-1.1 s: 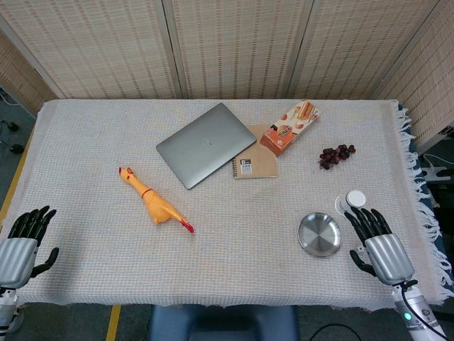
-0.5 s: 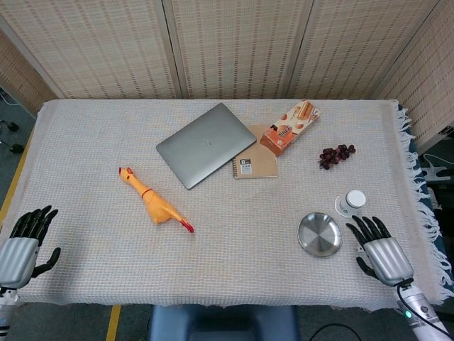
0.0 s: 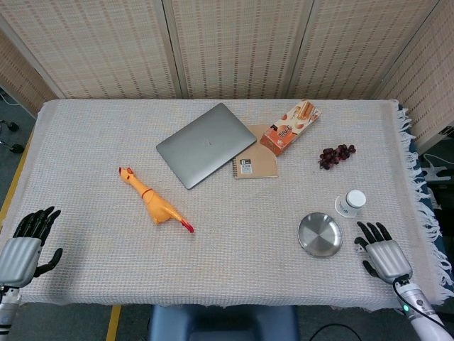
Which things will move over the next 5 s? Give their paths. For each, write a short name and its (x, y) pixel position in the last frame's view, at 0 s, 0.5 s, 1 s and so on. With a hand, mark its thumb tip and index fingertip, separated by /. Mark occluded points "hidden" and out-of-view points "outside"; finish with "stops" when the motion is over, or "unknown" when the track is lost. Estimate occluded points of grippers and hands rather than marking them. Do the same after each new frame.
small white die: (360, 249) (360, 249) (360, 249) (344, 248) (320, 242) (319, 249) (319, 249) (319, 249) (319, 249) hidden hidden
white paper cup: (350, 203) (350, 203) (350, 203) (350, 203) (350, 203) (350, 203) (349, 203) (343, 204) (325, 220) (318, 242) (320, 238)
right robot hand: (365, 261)/(357, 242) (362, 256)/(357, 240) (361, 254)/(358, 245) (346, 253)/(343, 243) (328, 244)/(319, 221) (345, 229)/(334, 196) (357, 213)/(351, 181) (347, 212)/(342, 192) (331, 229)/(323, 207) (325, 250)/(314, 230) (327, 246)/(317, 226)

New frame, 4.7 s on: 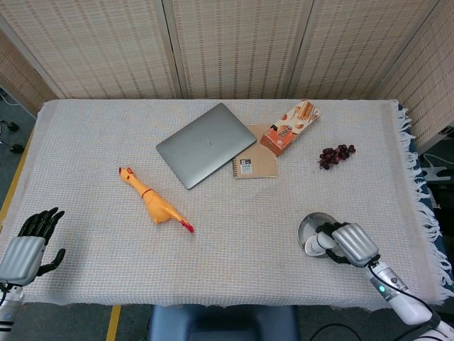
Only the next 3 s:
white paper cup: (320, 243) (320, 234) (321, 233) (321, 240) (320, 237) (339, 219) (354, 209)
round metal plate: (320, 234) (320, 235) (321, 238) (321, 245) stops
right robot hand: (327, 251)/(316, 231) (327, 242)/(317, 222) (328, 241)/(318, 221) (328, 248)/(317, 229) (327, 246)/(316, 227) (344, 229)/(337, 208) (359, 220)/(354, 194)

